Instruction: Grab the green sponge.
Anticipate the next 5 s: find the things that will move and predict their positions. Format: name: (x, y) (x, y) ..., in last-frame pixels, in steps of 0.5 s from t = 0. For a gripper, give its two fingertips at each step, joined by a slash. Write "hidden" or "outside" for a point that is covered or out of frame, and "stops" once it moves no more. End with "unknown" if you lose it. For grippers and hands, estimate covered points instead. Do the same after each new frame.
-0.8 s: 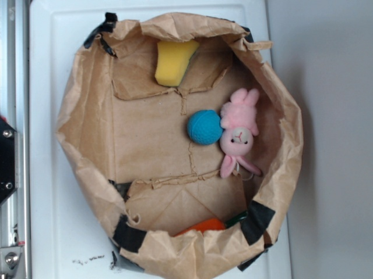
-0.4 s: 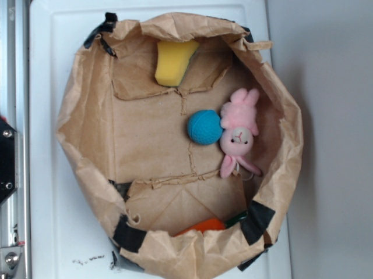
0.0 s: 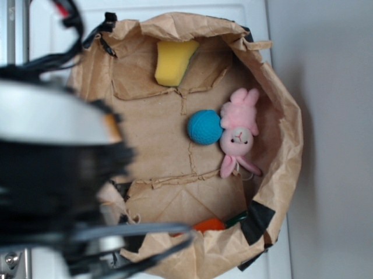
robot's right gripper: (64, 147)/(86, 240) (106, 145)/(139, 232) (163, 135)/(216, 197) (168, 114)/(225, 138) (156, 92)/(208, 114) (163, 90)/(217, 104) (177, 85)/(226, 94) (187, 85)/(221, 88) (200, 88)/(218, 91) (190, 69)/(227, 76) (176, 54)/(228, 58)

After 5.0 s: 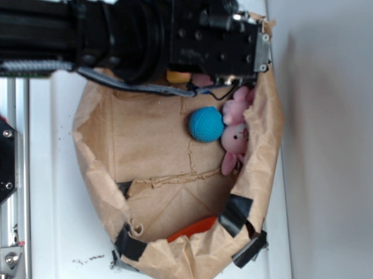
robot's right gripper: (176, 54)/(228, 58) (178, 60)/(227, 63) (168, 71)/(219, 75) (140, 94)/(197, 91) (158, 91)/(210, 88) (178, 83)/(227, 79) (173, 86)/(223, 82) (149, 73)/(203, 70) (143, 65)/(193, 61) (161, 69)/(194, 65) (156, 79)/(191, 77)

